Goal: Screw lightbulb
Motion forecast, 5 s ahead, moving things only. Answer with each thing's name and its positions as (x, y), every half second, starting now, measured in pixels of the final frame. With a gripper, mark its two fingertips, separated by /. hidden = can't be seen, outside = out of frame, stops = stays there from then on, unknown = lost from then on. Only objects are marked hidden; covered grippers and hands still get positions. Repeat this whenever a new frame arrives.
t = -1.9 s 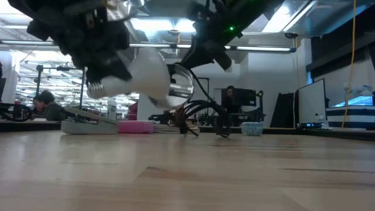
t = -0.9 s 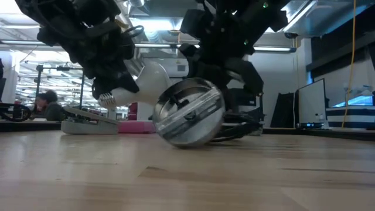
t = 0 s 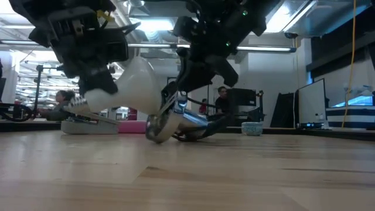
white light bulb: (123, 91) (125, 105) (129, 116) (142, 112) (152, 104) (154, 102) (154, 102) (154, 102) (154, 102) (154, 102) hidden
chrome lamp base with black cord: (175, 117) (178, 112) (181, 108) (182, 108) (183, 107) (185, 107) (185, 109) (185, 110) (185, 110) (183, 110) (159, 109)
robot's left gripper: (119, 107)/(117, 96) (126, 122)/(127, 115) (119, 130)/(119, 126) (128, 128)/(133, 125) (147, 114)/(153, 110) stops
robot's right gripper: (171, 95)/(170, 94) (162, 88)/(161, 88) (168, 115)/(168, 115) (173, 120)/(173, 119) (173, 120)/(170, 117) (174, 121)/(169, 116) (189, 105)/(184, 100) (192, 88)/(185, 85) (191, 85)/(181, 79) (175, 87)/(167, 79) (146, 93)/(142, 84)

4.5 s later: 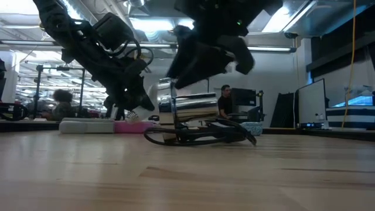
chrome lamp base with black cord: (183, 110) (159, 109) (147, 108) (150, 109) (152, 110) stops
robot's right gripper: (175, 87)/(167, 79) (146, 93)/(142, 84) (140, 95)/(137, 86) (154, 82)/(147, 74) (198, 99)/(183, 90) (245, 75)/(229, 68) (269, 87)/(257, 79) (257, 120)/(243, 112) (257, 116)/(240, 109) (213, 108)/(204, 98) (198, 114)/(192, 102)

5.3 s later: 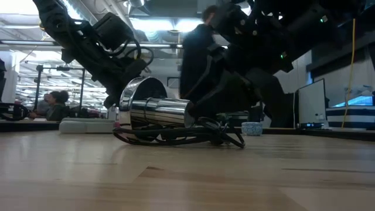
chrome lamp base with black cord: (154, 110) (153, 110) (150, 110) (152, 108) (194, 110) (236, 112) (262, 113) (266, 110) (268, 107) (268, 112) (268, 121)
robot's right gripper: (191, 114)/(187, 102) (186, 113)/(184, 102) (183, 109)/(183, 108) (187, 110)/(187, 110) (232, 84)/(231, 84) (273, 88)/(273, 88) (257, 105)/(256, 105) (254, 86)/(252, 86) (271, 81)/(252, 84) (274, 78)/(246, 84) (260, 56)/(231, 70)

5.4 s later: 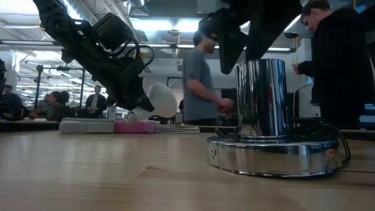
white light bulb: (155, 103) (156, 101) (160, 98) (166, 83) (179, 42) (177, 16) (177, 14) (178, 13) (178, 15) (178, 14) (179, 10)
chrome lamp base with black cord: (268, 128) (268, 128) (268, 128) (268, 128) (268, 128) (266, 128) (277, 128) (273, 127) (273, 127) (264, 126) (239, 125)
robot's left gripper: (148, 113)/(152, 110) (147, 113)/(152, 110) (152, 110)/(157, 104) (157, 105)/(161, 97) (178, 59)/(178, 46) (171, 33)/(165, 15) (171, 30)/(165, 12) (171, 31)/(165, 13) stops
robot's right gripper: (253, 64)/(229, 72) (288, 50)/(267, 55) (298, 40)/(277, 41) (307, 36)/(291, 37) (303, 82)/(287, 88) (303, 133)/(284, 134) (253, 126)/(251, 121) (233, 85)/(233, 79) (295, 96)/(280, 94) (305, 135)/(286, 128) (259, 115)/(249, 111)

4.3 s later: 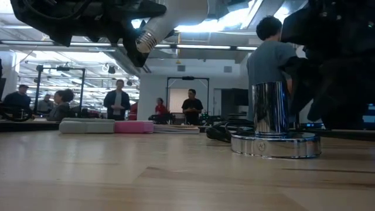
white light bulb: (178, 15) (178, 11) (179, 8) (182, 14) (179, 13) (171, 5) (166, 14) (168, 43) (189, 45) (199, 50) (199, 55)
chrome lamp base with black cord: (273, 127) (247, 125) (221, 124) (194, 122) (190, 123) stops
robot's left gripper: (171, 31)/(165, 14) (171, 32)/(165, 15) (173, 24)/(167, 7) (178, 33)/(178, 21) (178, 31)/(181, 20) (178, 19)/(180, 11) (156, 35)/(157, 27) (166, 60)/(168, 52) (190, 66)/(193, 58) (198, 68)/(202, 61) (198, 70)/(202, 64)
robot's right gripper: (312, 121)/(292, 116) (282, 131)/(267, 125) (235, 103)/(233, 100) (197, 95)/(203, 96) (186, 76)/(192, 76) (207, 71)/(210, 69) (210, 77)/(213, 74) (210, 76)/(213, 74) (212, 75)/(217, 71) (213, 74)/(218, 70) (215, 73)/(221, 69)

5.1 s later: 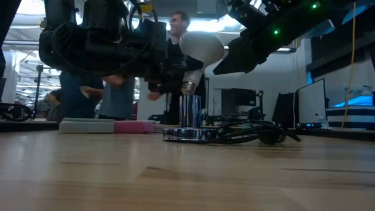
white light bulb: (199, 56) (195, 52) (188, 50) (171, 56) (160, 57) (174, 37) (194, 36) (201, 54) (201, 60) (201, 61) (200, 63)
robot's left gripper: (198, 72)/(202, 66) (198, 71)/(202, 65) (185, 63)/(188, 57) (156, 73)/(157, 66) (158, 74)/(159, 66) (178, 55)/(179, 47) (195, 54)/(198, 45) (201, 71)/(206, 64) (202, 77)/(206, 71) (202, 79)/(206, 73) (201, 87)/(206, 82)

